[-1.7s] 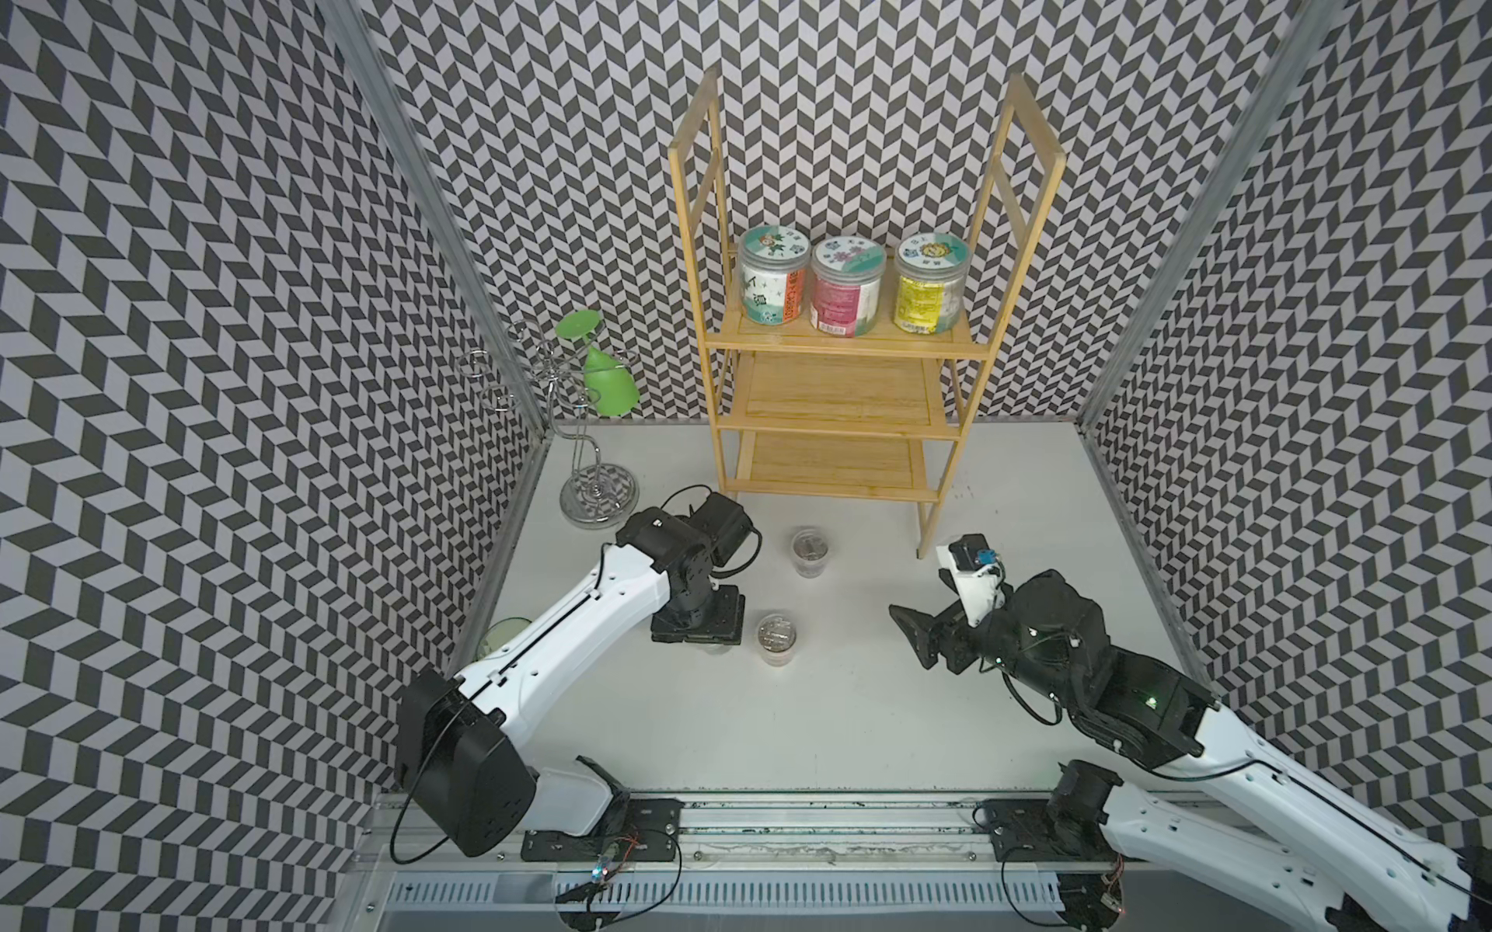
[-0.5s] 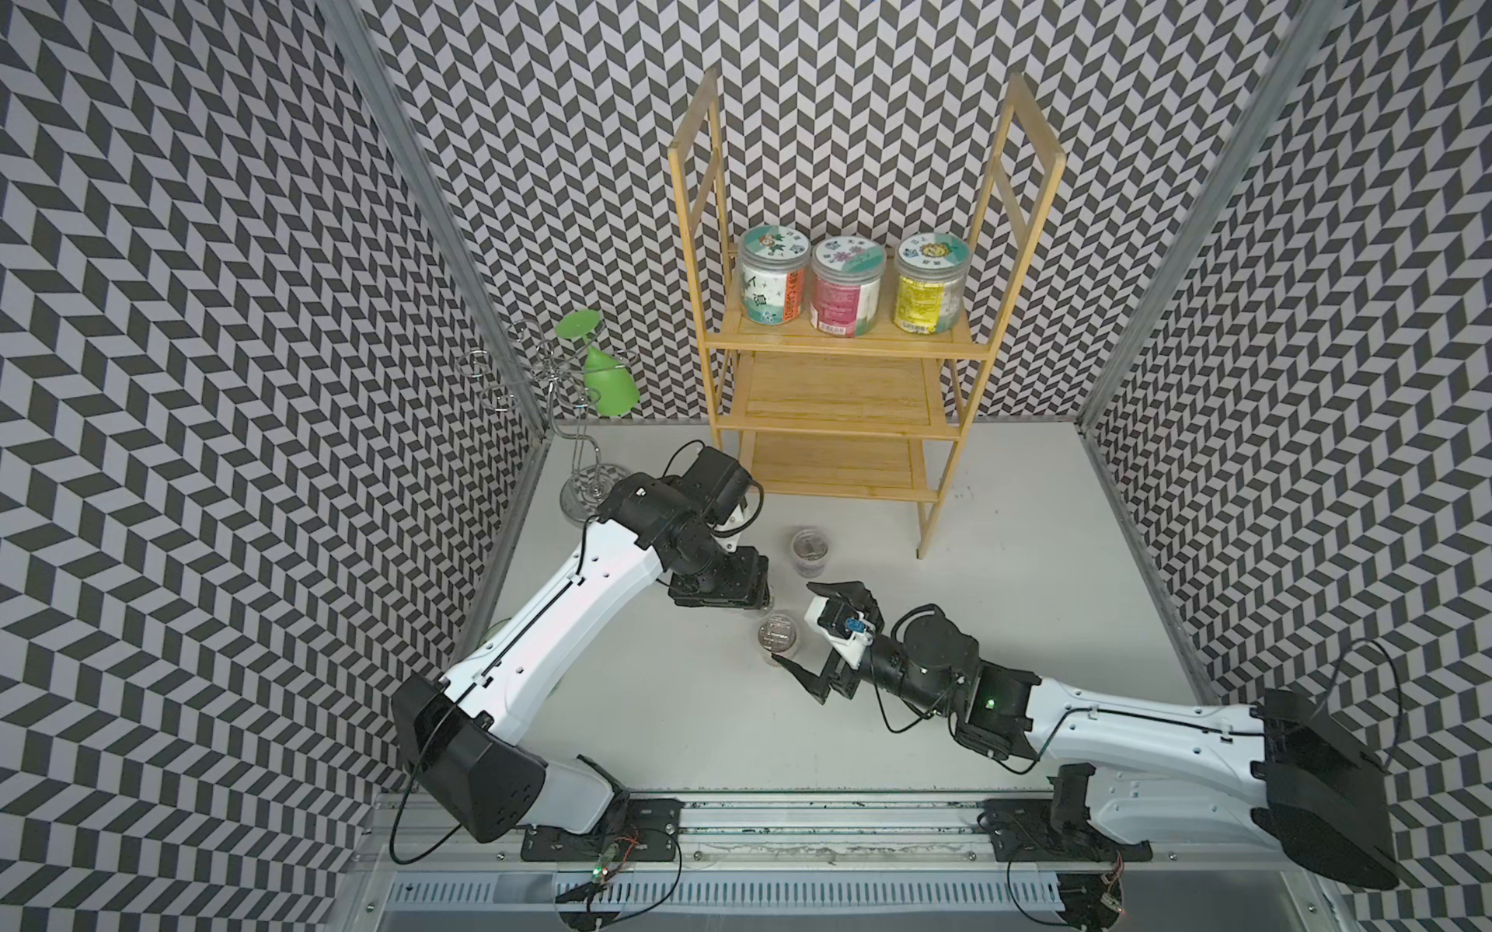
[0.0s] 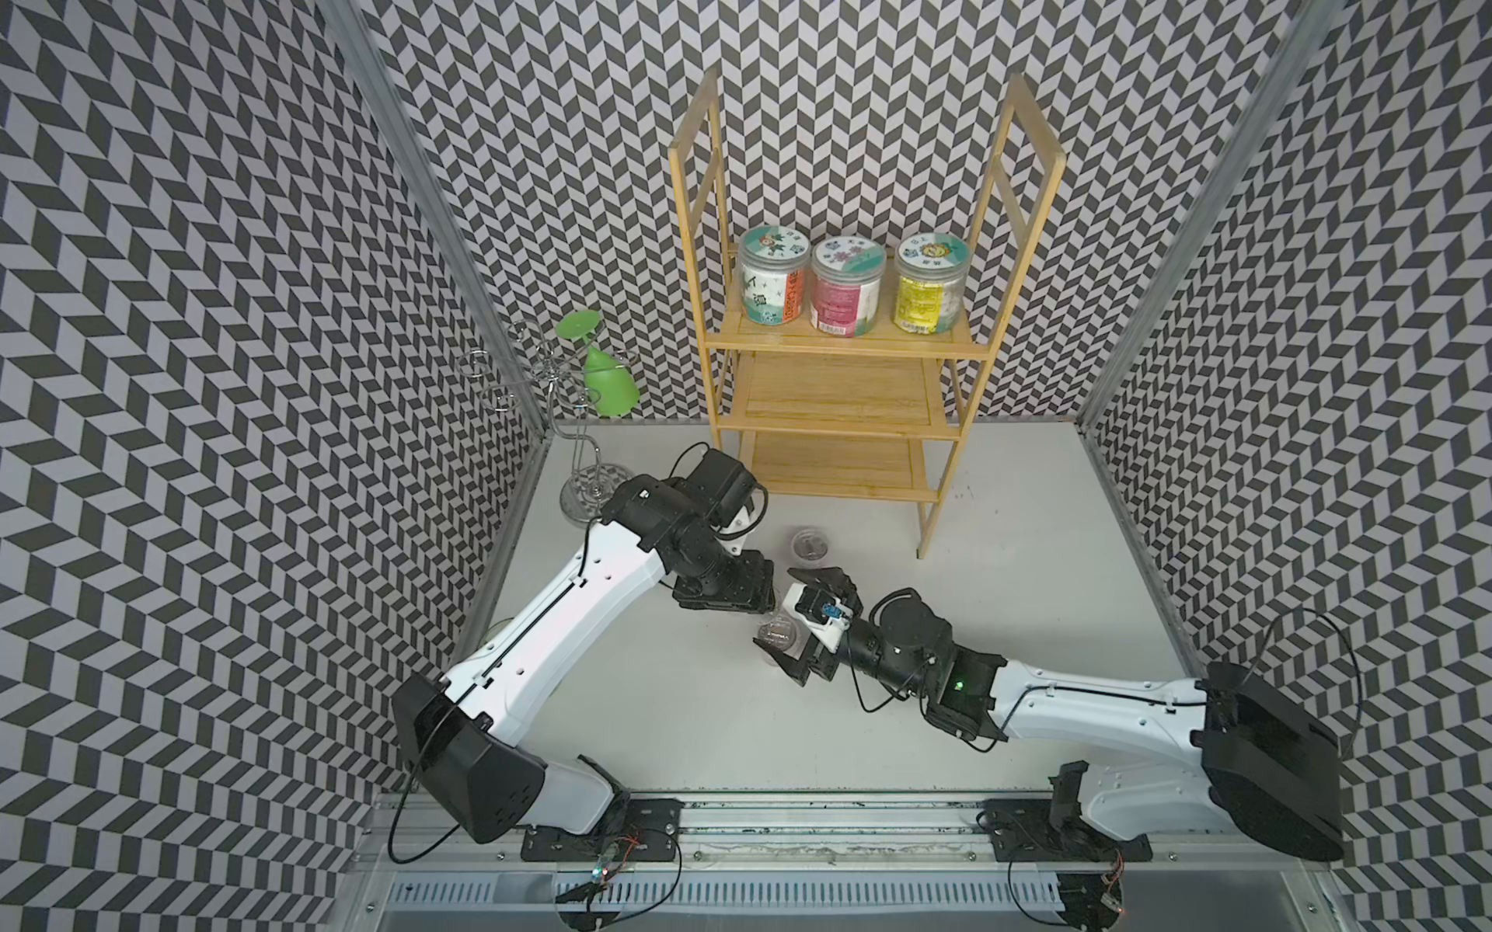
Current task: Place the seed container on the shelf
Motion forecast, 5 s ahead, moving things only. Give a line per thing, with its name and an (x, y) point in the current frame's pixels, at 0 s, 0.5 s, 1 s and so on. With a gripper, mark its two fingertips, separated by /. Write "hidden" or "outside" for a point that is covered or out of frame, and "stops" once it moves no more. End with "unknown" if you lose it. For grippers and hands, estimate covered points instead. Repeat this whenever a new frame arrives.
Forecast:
clear cup with yellow seeds: (755, 592) hidden hidden hidden hidden hidden hidden (768, 567) (772, 500) (776, 433) (770, 404)
robot's left gripper: (727, 604)/(772, 607) (732, 607)/(776, 610) (735, 605)/(779, 608) (739, 606)/(783, 611) (738, 603)/(786, 609) (727, 599)/(790, 608) (723, 559)/(786, 572) (665, 509)/(733, 514) (615, 498)/(685, 487) stops
robot's right gripper: (755, 640)/(788, 575) (744, 637)/(776, 571) (743, 637)/(774, 574) (746, 618)/(775, 567) (749, 612)/(769, 576) (749, 603)/(768, 568) (751, 592)/(771, 558) (759, 594)/(780, 561) (774, 496)/(805, 468) (758, 432)/(796, 413) (753, 404)/(793, 387)

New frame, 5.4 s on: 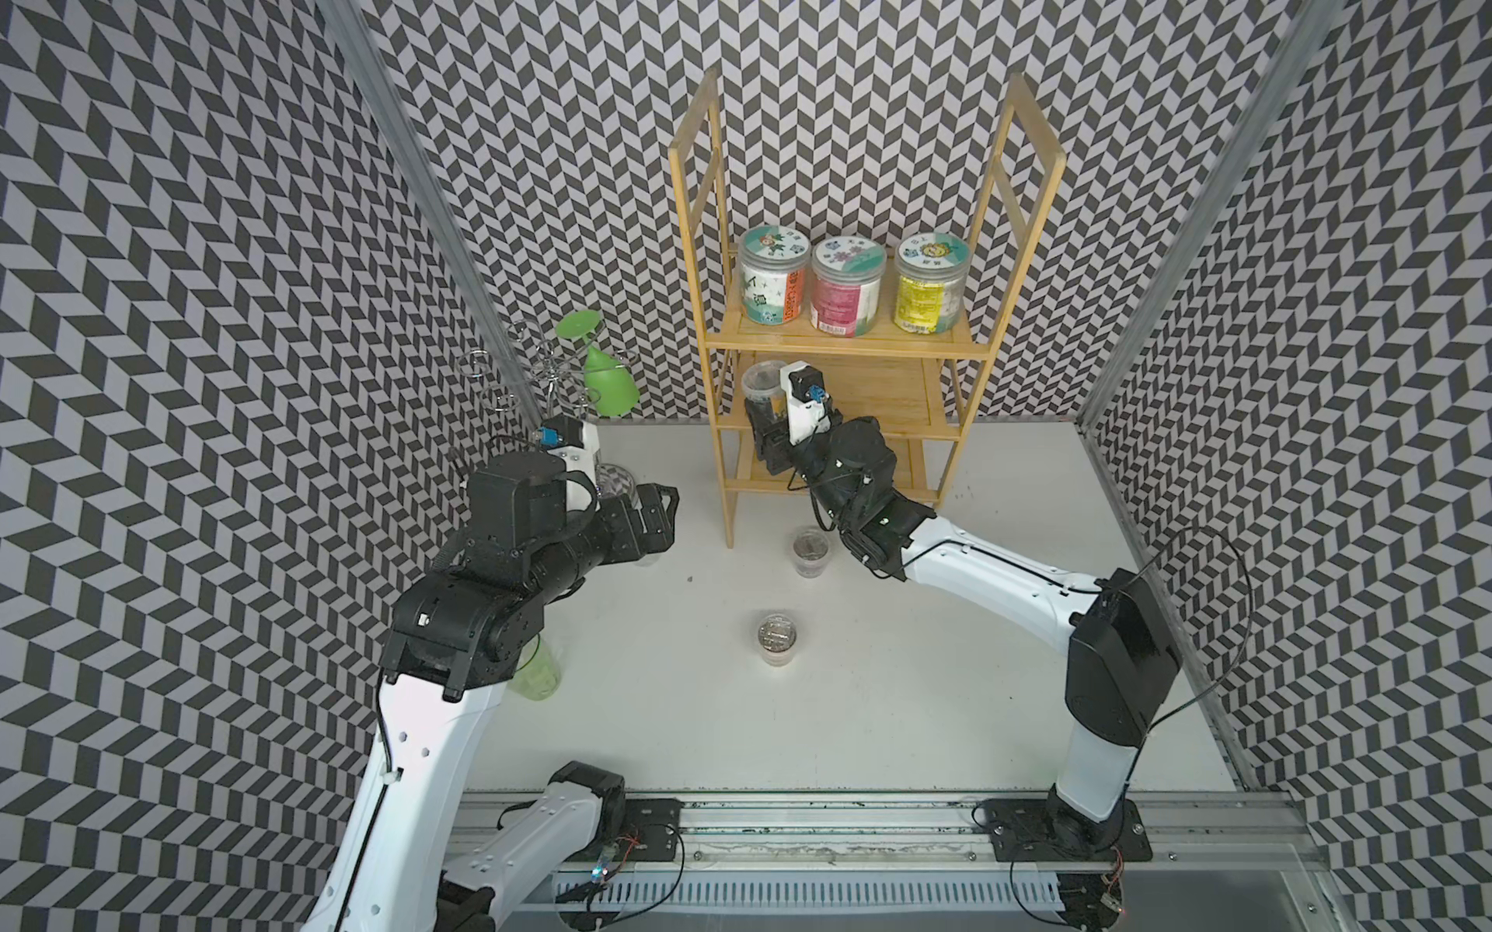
clear cup with yellow seeds: (765, 389) (761, 384) (758, 379) (758, 373) (758, 368) (807, 365) (830, 364) (811, 363) (778, 365) (786, 365) (799, 364)
robot's left gripper: (605, 506)/(675, 494) (605, 507)/(674, 495) (606, 509)/(675, 498) (606, 510)/(675, 498) (606, 509)/(675, 497) (606, 510)/(675, 498) (606, 510)/(675, 498) (607, 510)/(676, 499) (608, 510)/(676, 499) (607, 509)/(676, 497) (596, 483)/(658, 463)
robot's right gripper: (747, 400)/(787, 384) (746, 383)/(787, 369) (745, 382)/(789, 367) (746, 371)/(795, 357) (747, 372)/(794, 358) (767, 394)/(810, 381) (818, 389)/(872, 382) (816, 351)/(880, 351) (819, 363)/(879, 365) (824, 397)/(886, 390) (877, 415)/(918, 412)

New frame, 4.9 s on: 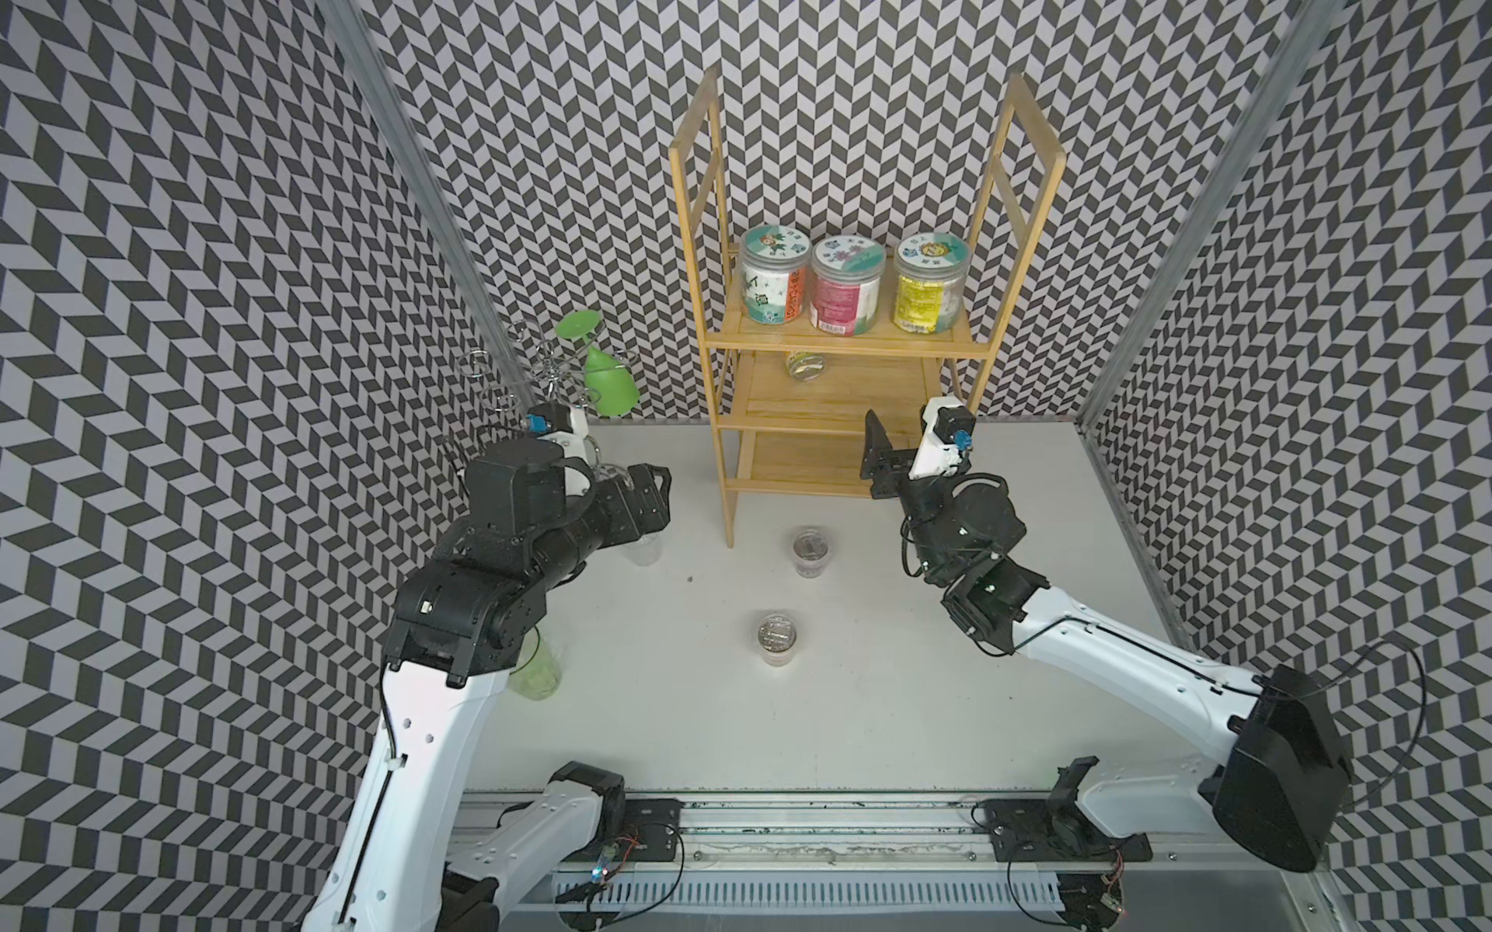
clear cup with yellow seeds: (804, 363) (782, 366) (788, 366) (797, 364) (784, 366) (793, 365) (791, 364) (779, 366) (774, 367) (756, 369) (757, 370)
robot's left gripper: (599, 491)/(665, 474) (589, 463)/(628, 440) (585, 453)/(613, 430) (586, 452)/(615, 428) (588, 442)/(621, 419) (582, 443)/(620, 418) (573, 440)/(617, 411) stops
robot's right gripper: (868, 414)/(919, 410) (889, 410)/(891, 410) (855, 407)/(856, 408) (842, 373)/(842, 374) (831, 385)/(831, 386) (835, 365)/(834, 367) (829, 347)/(827, 366) (824, 340)/(822, 356) (802, 333)/(799, 349) (779, 338)/(776, 357) (782, 340)/(780, 375)

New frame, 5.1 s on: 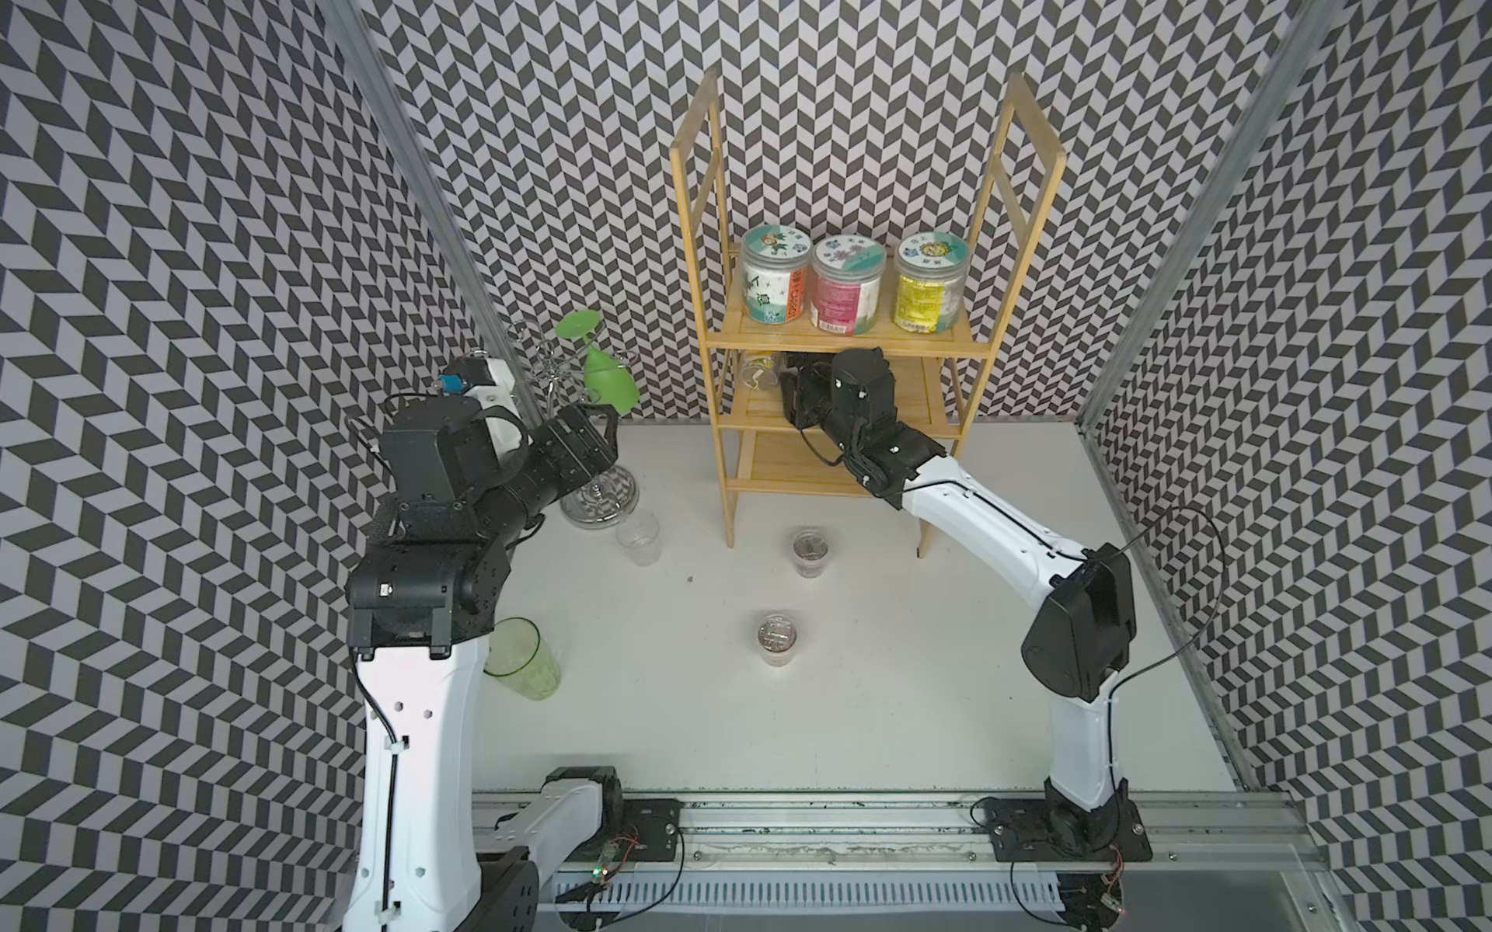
robot's left gripper: (567, 440)/(615, 411) (565, 441)/(614, 412) (565, 441)/(614, 411) (559, 446)/(609, 417) (590, 465)/(618, 449) (664, 539)/(705, 521) (730, 640)/(790, 639) (741, 649)/(805, 652) (746, 645)/(809, 655) stops
robot's right gripper: (782, 339)/(781, 375) (783, 342)/(781, 383) (787, 348)/(785, 388) (803, 387)/(808, 424) (850, 414)/(862, 443) (886, 453)/(913, 468) (928, 498)/(964, 508) (946, 508)/(983, 518) (955, 509)/(995, 517) stops

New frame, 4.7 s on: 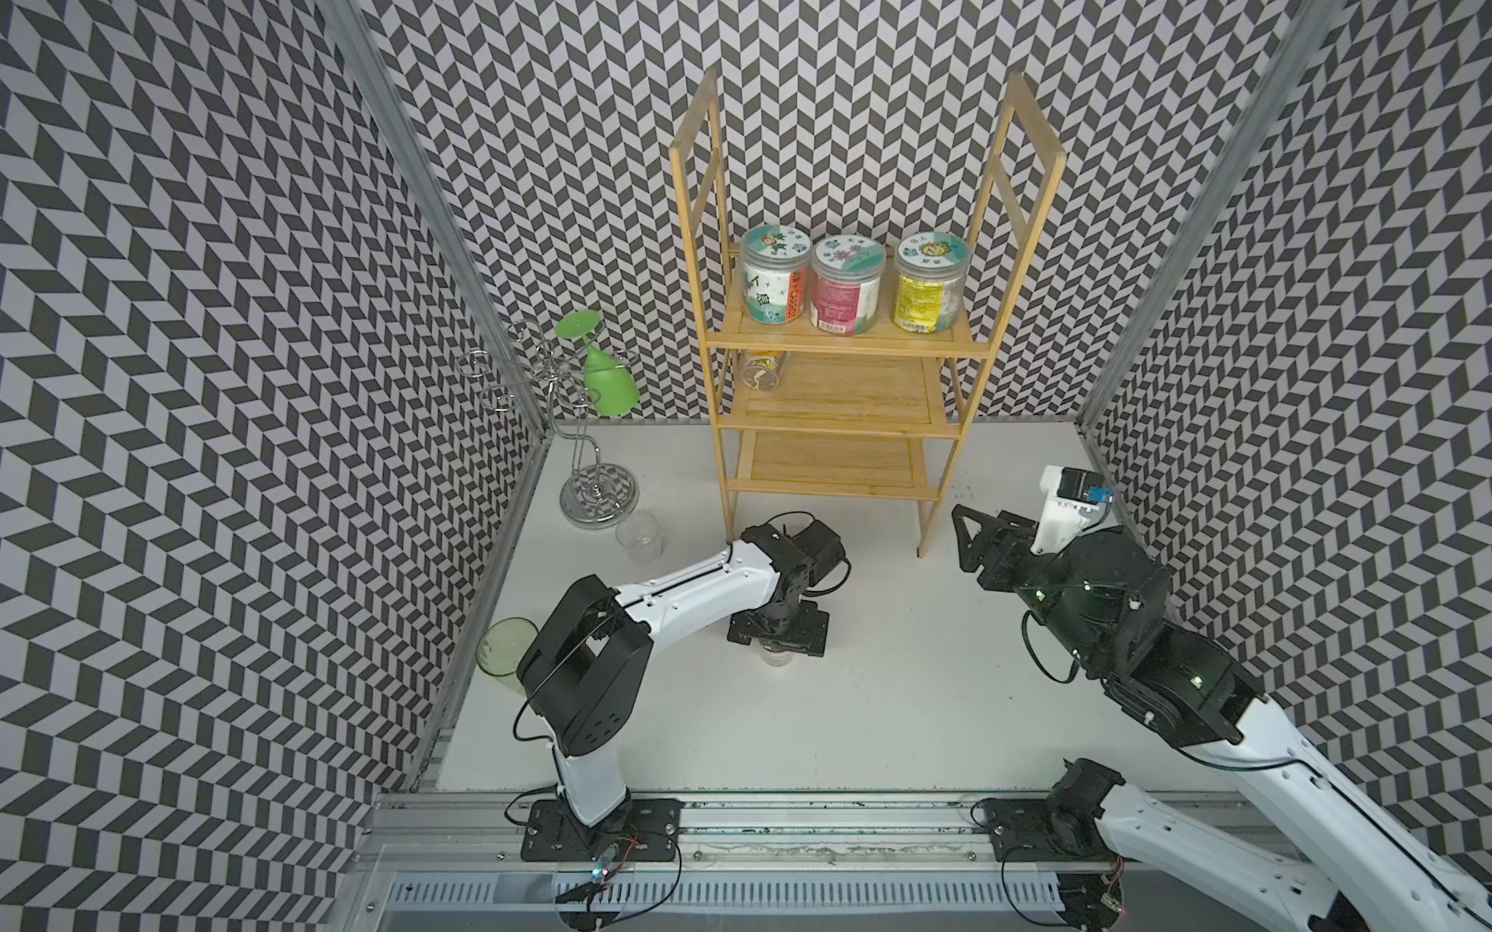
clear cup with red seeds: (776, 636) (776, 636) (779, 638) (774, 602) (761, 571) stops
robot's left gripper: (752, 641)/(810, 651) (753, 641)/(805, 651) (756, 642)/(802, 652) (749, 618)/(795, 627) (733, 577)/(780, 578) stops
robot's right gripper: (955, 510)/(998, 516) (954, 510)/(998, 516) (952, 512)/(998, 514) (940, 525)/(989, 514) (859, 627)/(904, 577) (797, 654)/(844, 592) (767, 638)/(811, 578) (745, 621)/(788, 562) (733, 614)/(774, 556) (732, 596)/(769, 549) (733, 592)/(764, 552)

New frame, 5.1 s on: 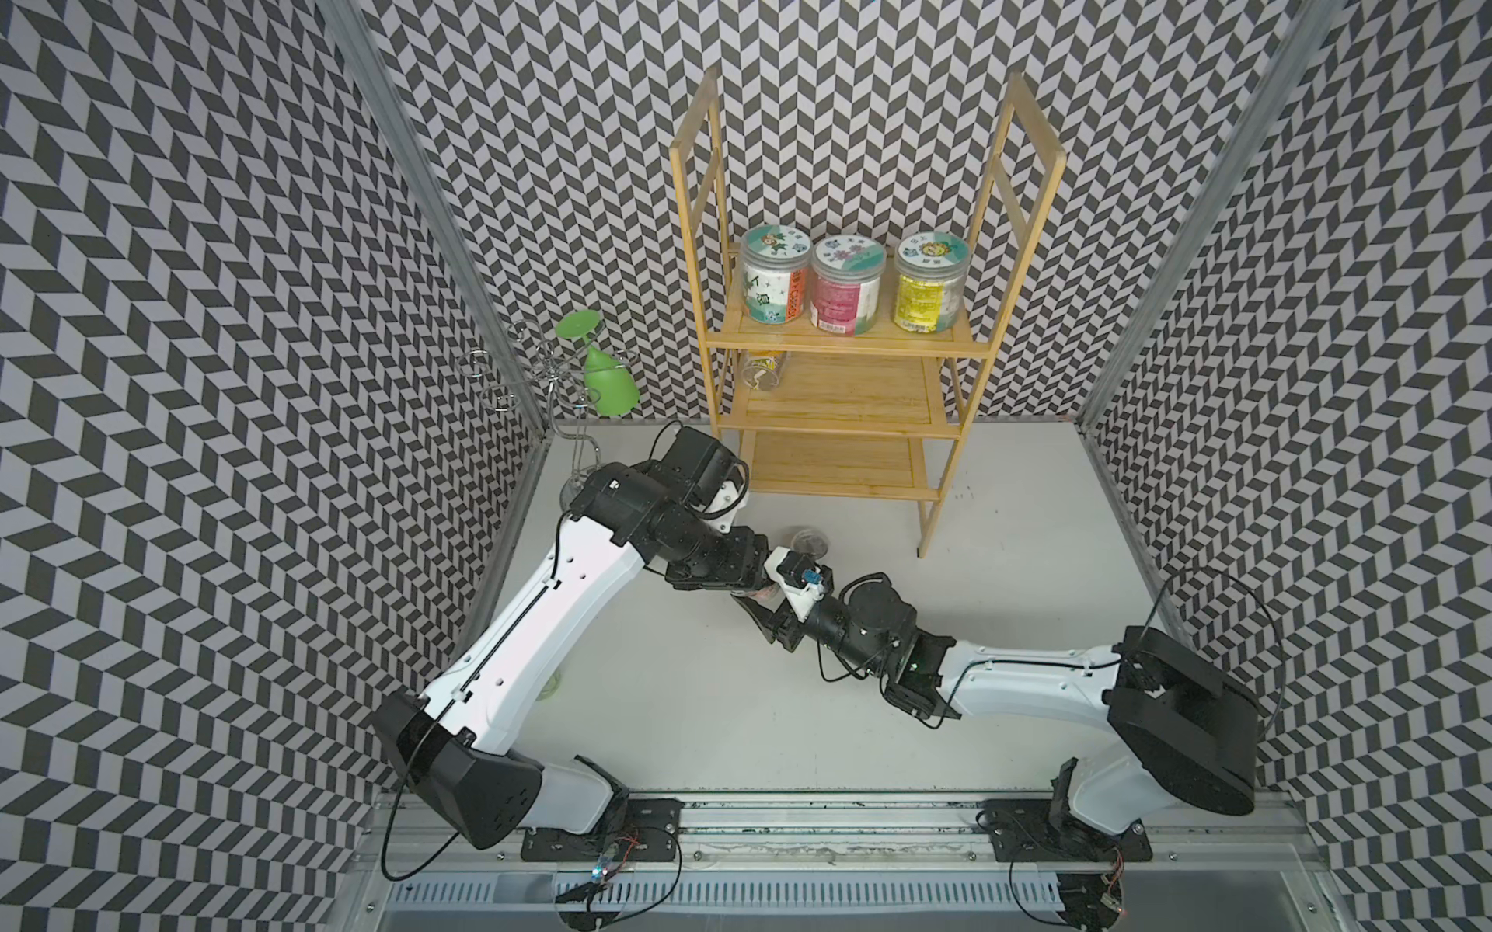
clear cup with red seeds: (758, 576) (758, 576) (758, 576) (767, 549) (800, 451) (804, 406) (804, 384) (806, 381) (810, 382) (821, 384) (831, 384)
robot's left gripper: (726, 582)/(773, 582) (715, 579)/(774, 579) (713, 565)/(777, 568) (659, 528)/(725, 520) (640, 527)/(706, 512) stops
robot's right gripper: (734, 591)/(762, 554) (735, 586)/(759, 555) (737, 586)/(761, 555) (749, 578)/(774, 549) (777, 459)/(812, 438) (782, 415)/(817, 399) (784, 391)/(821, 376) (789, 382)/(829, 370) (791, 386)/(836, 374) (793, 392)/(847, 378) (799, 392)/(856, 379)

